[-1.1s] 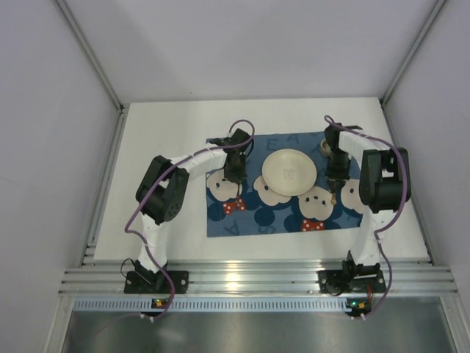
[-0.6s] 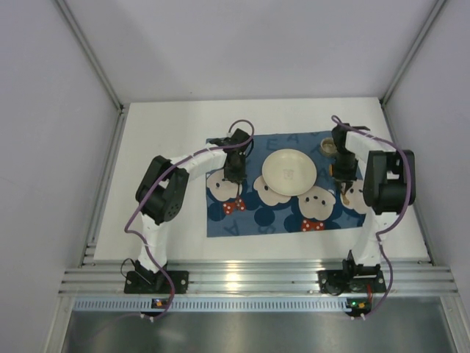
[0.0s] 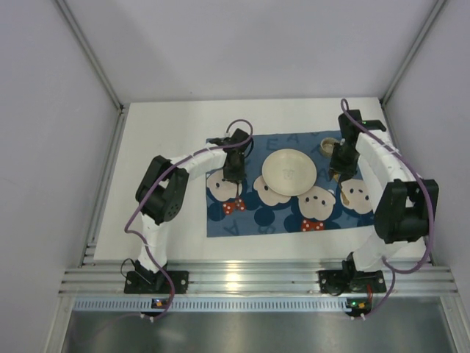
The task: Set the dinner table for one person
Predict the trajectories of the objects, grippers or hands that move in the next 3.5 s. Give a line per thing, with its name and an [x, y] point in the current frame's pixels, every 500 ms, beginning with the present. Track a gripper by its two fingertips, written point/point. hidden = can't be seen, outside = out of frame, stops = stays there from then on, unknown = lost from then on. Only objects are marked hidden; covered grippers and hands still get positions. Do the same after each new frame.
robot's left gripper: [237, 182]/[238, 182] [229, 183]/[237, 183] [202, 158]/[227, 156] [166, 175]/[191, 173] [149, 187]/[173, 182] [154, 184]/[178, 181] [160, 176]/[183, 174] [159, 172]/[181, 171]
robot's right gripper: [331, 180]/[338, 182] [331, 181]/[344, 186] [331, 176]/[359, 185] [335, 182]/[362, 187] [334, 187]/[361, 191] [330, 188]/[356, 191] [328, 191]/[354, 194] [327, 191]/[352, 195]

